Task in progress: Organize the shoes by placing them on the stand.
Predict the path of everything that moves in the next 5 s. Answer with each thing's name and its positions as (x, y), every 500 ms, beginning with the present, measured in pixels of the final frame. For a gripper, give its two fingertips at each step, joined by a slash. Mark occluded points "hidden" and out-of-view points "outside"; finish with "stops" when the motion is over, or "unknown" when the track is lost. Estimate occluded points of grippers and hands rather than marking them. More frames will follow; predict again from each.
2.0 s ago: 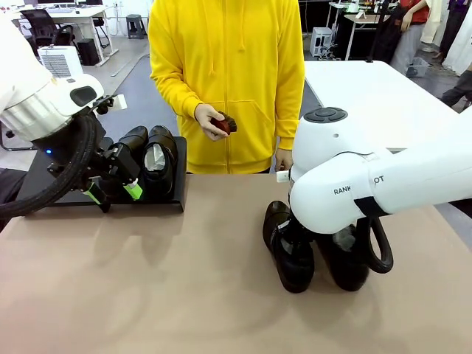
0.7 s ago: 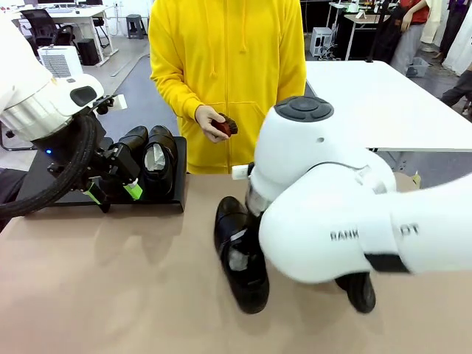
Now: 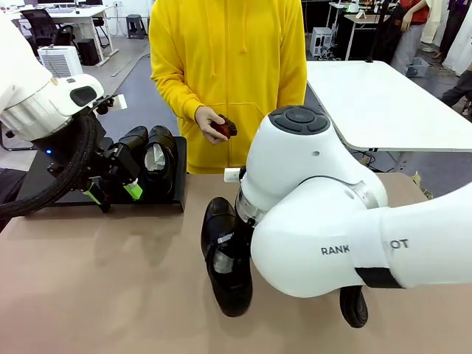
black leather shoe: (226, 257) (221, 257) (215, 257) stops
robot's left gripper: (138, 195)/(105, 198) (138, 195)/(105, 198) (138, 195)/(105, 198) (138, 195)/(105, 198) (138, 195)/(105, 199) (138, 195)/(105, 199) (138, 195)/(105, 198) (170, 217)/(137, 220) (216, 229)/(182, 236) (245, 247)/(209, 250) (250, 258)/(216, 254)
robot's right gripper: (240, 260)/(238, 260) (229, 259)/(226, 259) (234, 256)/(213, 253) (238, 256)/(199, 251) (242, 257)/(204, 252) (241, 256)/(203, 251) (269, 221)/(225, 211) (368, 154)/(324, 125) (402, 142)/(360, 107) (396, 144)/(353, 110) (396, 144)/(353, 110)

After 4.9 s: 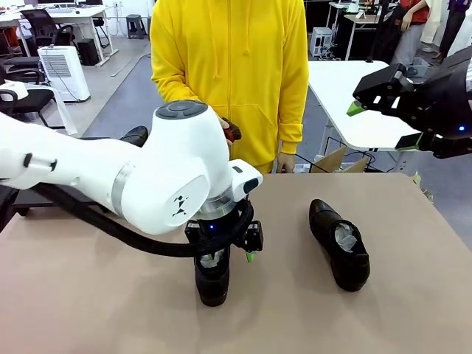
black leather shoe: (212, 257) (212, 257) (212, 257) (212, 257) (212, 257) (209, 253) (185, 226) (118, 173) (79, 146) (59, 123) (23, 116)
robot's left gripper: (252, 258)/(216, 256) (257, 256)/(223, 253) (257, 258)/(223, 258) (248, 263)/(223, 263) (232, 264)/(226, 264) (225, 266)/(224, 266) (213, 236)/(211, 236) (117, 166)/(115, 166) (108, 161)/(106, 161) (99, 137)/(97, 137) (23, 113)/(21, 112)

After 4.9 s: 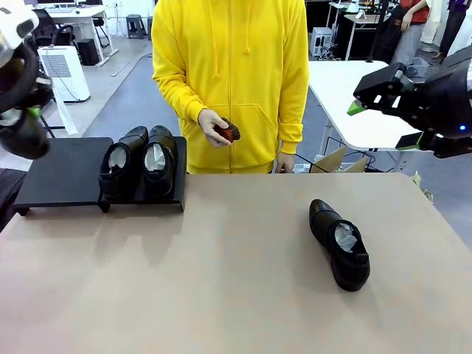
black leather shoe: (24, 113) (19, 131) (19, 144) (26, 150) (34, 156) (39, 161) stops
robot's left gripper: (35, 112)/(33, 112) (7, 126)/(5, 126) (34, 150)/(32, 150) (41, 157)/(39, 157) (45, 163)/(43, 163) (47, 165)/(45, 165) (52, 165)/(35, 162) (56, 153)/(20, 148) (60, 159)/(23, 154) (69, 157)/(32, 151) (100, 185)/(62, 179)

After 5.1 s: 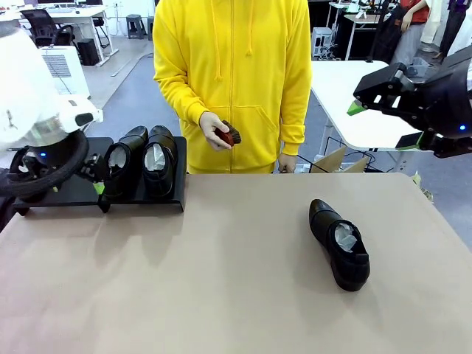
black leather shoe: (340, 245) (340, 245) (340, 245) (340, 245) (340, 245) (340, 245) (340, 245) (340, 245) (340, 244) (339, 242) (330, 245)
robot's left gripper: (99, 191)/(61, 187) (88, 189)/(48, 190) (91, 192)/(52, 192) stops
robot's right gripper: (396, 144)/(354, 109) (390, 159)/(346, 129) (371, 213)/(328, 199) (363, 231)/(321, 222) (352, 243)/(312, 238) (346, 244)/(307, 240) (341, 250)/(304, 246) (334, 251)/(306, 249) (329, 253)/(321, 253) (329, 248)/(327, 248) (327, 250)/(326, 250)

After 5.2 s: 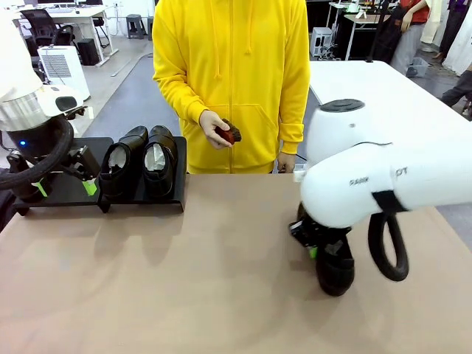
black leather shoe: (326, 247) (272, 274) (255, 274) (240, 271) (227, 268) stops
robot's left gripper: (91, 192)/(52, 192) (91, 192)/(52, 192) (91, 192)/(52, 192) (91, 192)/(52, 192) (91, 192)/(52, 192) (91, 192)/(52, 192) (91, 192)/(52, 192) (91, 192)/(52, 192) (91, 192)/(52, 192) (91, 193)/(52, 192) (149, 220)/(111, 229)
robot's right gripper: (315, 255)/(313, 255) (259, 284)/(257, 284) (239, 282)/(237, 282) (225, 274)/(223, 274) (218, 267)/(212, 267) (225, 265)/(198, 263) (235, 266)/(194, 263) (234, 265)/(193, 262) (231, 263)/(188, 262) (277, 223)/(226, 221) (380, 192)/(333, 164)

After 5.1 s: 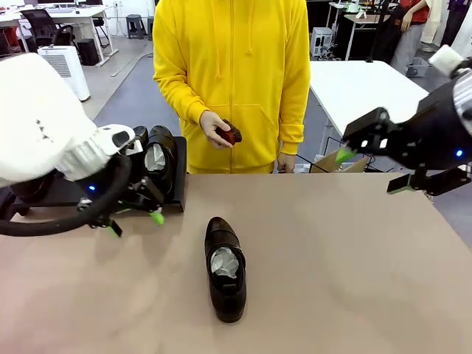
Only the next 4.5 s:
black leather shoe: (226, 269) (226, 269) (226, 269) (226, 269) (226, 269) (226, 269) (225, 269) (223, 269) (225, 262) (186, 214)
robot's left gripper: (161, 223)/(124, 234) (169, 226)/(131, 236) (203, 245)/(164, 252) (208, 260)/(168, 264) (220, 262)/(180, 265) (223, 268)/(185, 273) (220, 273)/(196, 276) (212, 276)/(208, 276) (213, 274)/(211, 274) (170, 205)/(168, 205)

